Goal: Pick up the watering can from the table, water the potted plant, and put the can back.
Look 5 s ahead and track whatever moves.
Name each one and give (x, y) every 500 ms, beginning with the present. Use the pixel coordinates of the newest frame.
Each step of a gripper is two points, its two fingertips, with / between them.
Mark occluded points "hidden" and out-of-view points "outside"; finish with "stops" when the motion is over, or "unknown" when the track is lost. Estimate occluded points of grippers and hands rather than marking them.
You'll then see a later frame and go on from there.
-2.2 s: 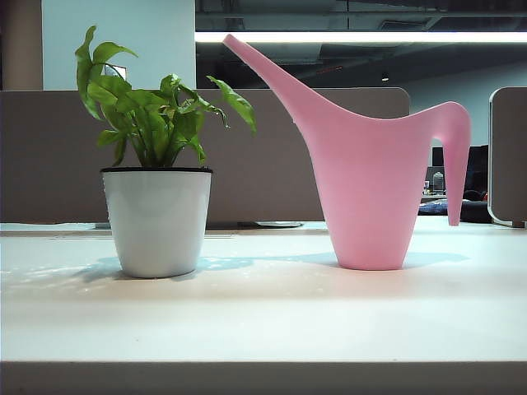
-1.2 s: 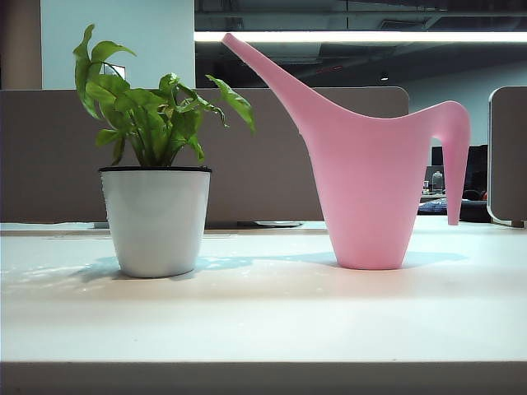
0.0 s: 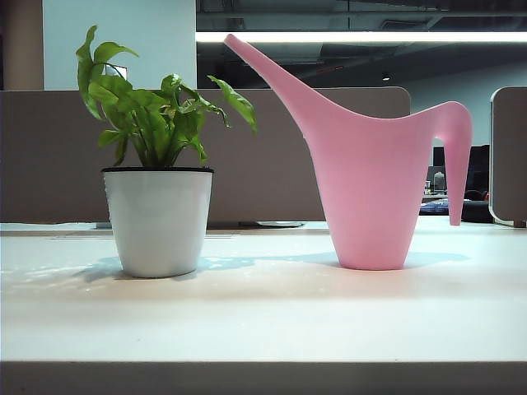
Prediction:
pink watering can: (366, 164) (366, 164) (366, 164) (366, 164) (366, 164) (366, 164) (366, 164) (367, 164) (372, 162) (375, 112) (374, 63)
robot's right gripper: outside outside (517, 28)/outside (470, 94)/outside (454, 164)/(505, 166) (437, 169)/(483, 170) (437, 162)/(483, 162) (447, 166)/(470, 166) (450, 158)/(467, 158) (459, 69)/(476, 67) (448, 16)/(464, 8)

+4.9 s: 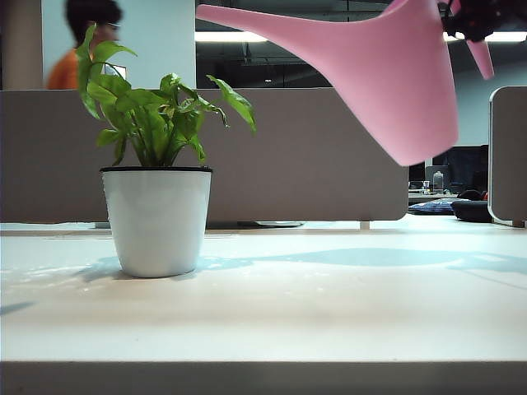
pink watering can: (377, 63) (370, 71) (371, 80) (376, 63) (377, 61) (373, 57) (369, 50) (368, 54) (368, 60) (368, 74) (357, 86)
robot's right gripper: (452, 21)/(469, 13) (423, 18)/(437, 6) (426, 13)/(439, 0) outside outside outside outside outside outside outside (418, 51)/(433, 44)

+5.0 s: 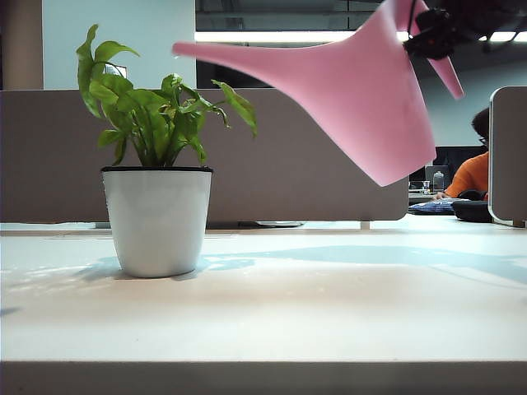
pink watering can: (356, 87) (362, 72) (368, 117) (369, 159) (365, 164) stops
robot's right gripper: (421, 53)/(437, 47) (441, 69)/(457, 70) (446, 146)/(463, 149) (447, 169)/(464, 172) (438, 162)/(462, 163) (439, 162)/(463, 163) (457, 139)/(480, 141) (499, 36)/(499, 36) outside outside outside

